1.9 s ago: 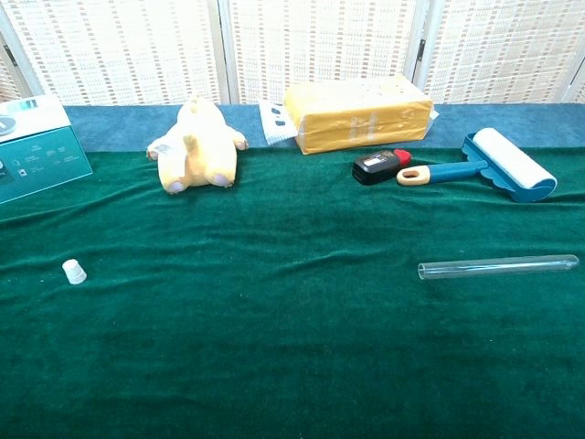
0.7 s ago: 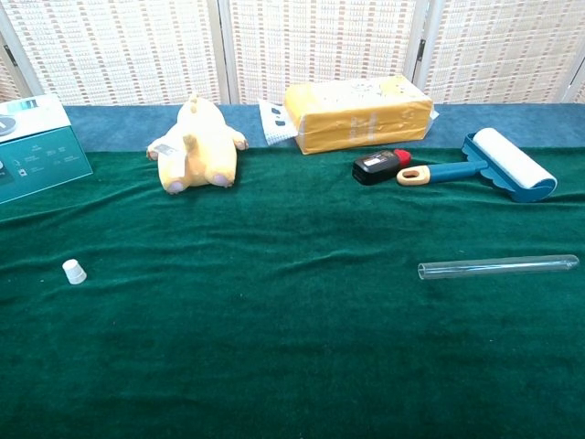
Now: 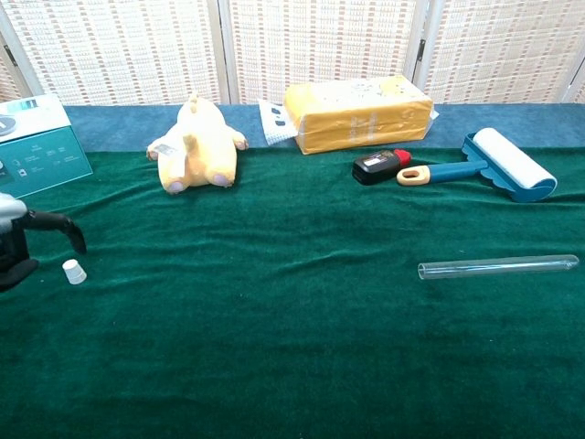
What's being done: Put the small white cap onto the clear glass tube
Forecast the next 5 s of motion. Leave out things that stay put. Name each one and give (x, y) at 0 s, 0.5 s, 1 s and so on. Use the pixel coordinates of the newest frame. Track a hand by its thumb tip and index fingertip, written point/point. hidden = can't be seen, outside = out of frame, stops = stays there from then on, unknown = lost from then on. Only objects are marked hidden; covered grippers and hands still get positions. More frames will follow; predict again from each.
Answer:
small white cap: (74, 272) (74, 272) (60, 273) (59, 272) (59, 272) (46, 268) (39, 266) stops
left robot hand: (37, 262)/(82, 252) (52, 277)/(95, 267) (19, 277)/(62, 264) (35, 275)/(79, 263) (29, 283)/(71, 271) (9, 281)/(51, 262) (0, 276)/(38, 255) (0, 250)/(42, 216) (23, 272)/(57, 238) (31, 273)/(54, 252) (32, 269)/(48, 256)

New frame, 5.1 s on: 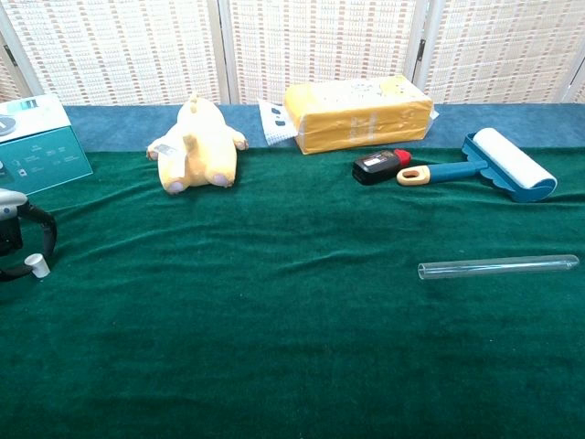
small white cap: (37, 265) (37, 264) (35, 249) (33, 248) (33, 260) (33, 267) (31, 270) (26, 271) (26, 265) (55, 220) (108, 158)
clear glass tube: (498, 267) (498, 267) (498, 267) (498, 267) (498, 267) (498, 267) (498, 267) (497, 269) (494, 261) (437, 230) (361, 205)
left robot hand: (32, 268)/(47, 257) (31, 266)/(45, 256) (29, 251)/(42, 239) (26, 249)/(40, 237) (26, 262)/(40, 249) (26, 269)/(41, 256) (24, 271)/(38, 260) (18, 273)/(33, 262) (18, 266)/(33, 255) (45, 221)/(60, 209) (95, 158)/(112, 144)
right robot hand: outside outside outside (578, 189)/(563, 141) (543, 244)/(526, 213) (520, 270)/(504, 247) (509, 275)/(495, 256) (503, 278)/(492, 261) (499, 272)/(490, 253) (446, 246)/(440, 227) (372, 224)/(368, 206)

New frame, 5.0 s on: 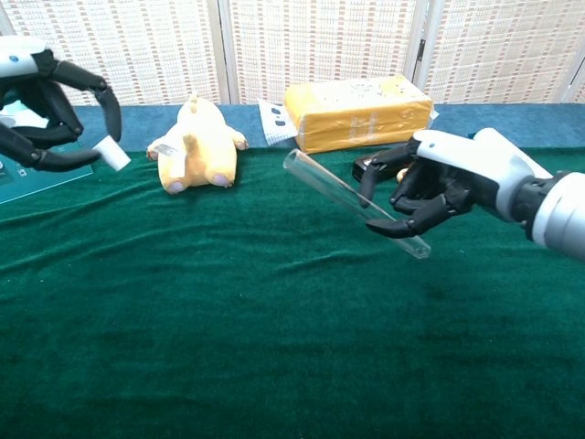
small white cap: (112, 154) (154, 117) (192, 102) (210, 96) (209, 92) (209, 93) (209, 93) (206, 94) (204, 95) (201, 96) (200, 98)
clear glass tube: (356, 204) (311, 192) (297, 189) (287, 184) (285, 180) (282, 175) (278, 173) (275, 175) (274, 176) (276, 173) (276, 170)
left robot hand: (99, 154)/(116, 140) (142, 118)/(158, 101) (178, 103)/(194, 85) (198, 98)/(212, 79) (197, 95)/(211, 75) (197, 96)/(212, 76) (197, 97)/(212, 78) (194, 98)/(208, 78) (192, 99)/(207, 80) (188, 101)/(203, 82) (187, 102)/(201, 83)
right robot hand: (367, 223)/(364, 205) (320, 214)/(318, 196) (307, 212)/(307, 194) (297, 207)/(297, 190) (296, 204)/(296, 186) (293, 199)/(293, 181) (290, 197)/(290, 179) (286, 199)/(287, 181) (284, 200)/(285, 181) (287, 197)/(287, 179) (287, 194)/(288, 176)

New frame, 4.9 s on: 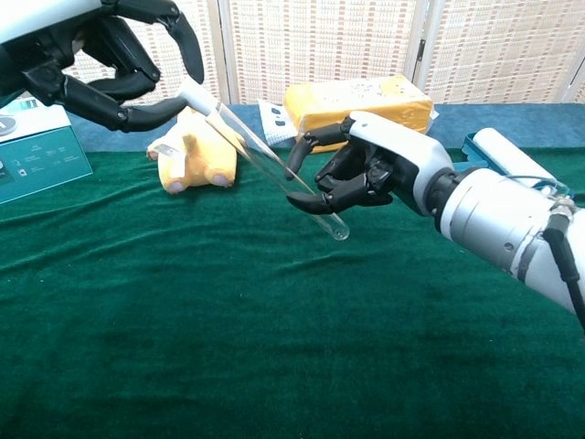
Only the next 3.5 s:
small white cap: (198, 97) (203, 98) (204, 98) (203, 115) (222, 174) (269, 241) (302, 292) (308, 301)
clear glass tube: (277, 171) (272, 168) (265, 172) (270, 177) (304, 196) (346, 238) (359, 258) (360, 261)
left robot hand: (186, 102)/(199, 82) (191, 103)/(206, 84) (196, 102)/(211, 85) (191, 117)/(211, 79) (161, 152)/(198, 37) (111, 171)/(144, 69) (54, 182)/(85, 88) outside
right robot hand: (288, 197)/(289, 178) (282, 191)/(283, 172) (272, 192)/(274, 174) (278, 196)/(279, 178) (316, 211)/(313, 192) (353, 248)/(348, 232) (392, 211)/(366, 197) outside

